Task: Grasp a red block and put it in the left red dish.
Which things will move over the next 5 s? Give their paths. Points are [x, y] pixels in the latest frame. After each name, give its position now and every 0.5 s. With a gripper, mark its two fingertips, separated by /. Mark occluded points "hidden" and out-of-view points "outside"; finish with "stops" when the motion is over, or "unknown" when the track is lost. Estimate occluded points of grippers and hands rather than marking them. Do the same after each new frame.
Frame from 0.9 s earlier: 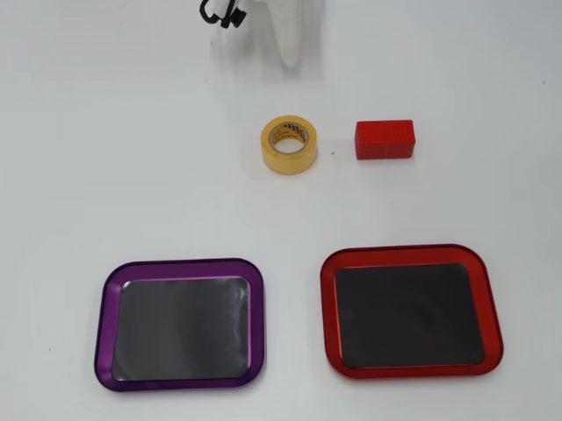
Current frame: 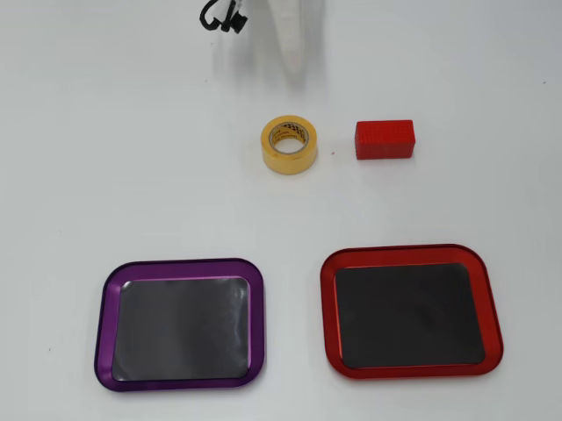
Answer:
red block: [385, 139] [385, 139] [385, 139] [385, 139] [392, 143] [427, 159] [463, 175] [480, 210] [454, 278] [443, 296] [451, 319]
gripper: [292, 68]/[292, 68] [302, 43]/[303, 48] [390, 70]/[411, 96] [380, 125]/[393, 154] [371, 129]/[381, 159] [378, 137]/[380, 145] [430, 154]/[437, 159] [501, 223]/[512, 223] [447, 297]/[456, 300] [434, 311]/[442, 315] [441, 298]/[469, 315]

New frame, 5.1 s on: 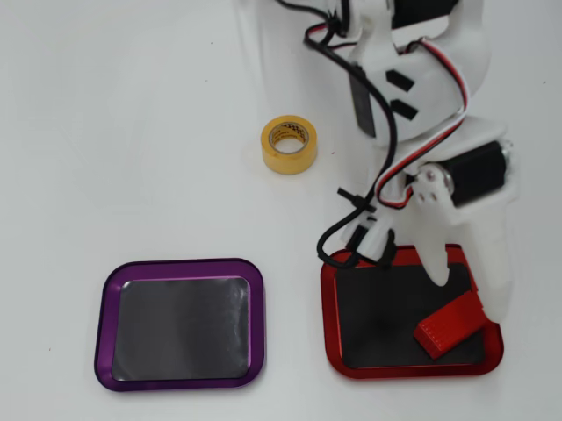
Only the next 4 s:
gripper: [449, 293]/[486, 315] [448, 142]/[501, 160] [376, 119]/[405, 152] [336, 48]/[359, 73] [294, 60]/[306, 67] [286, 63]/[296, 76] [287, 59]/[287, 59] stops

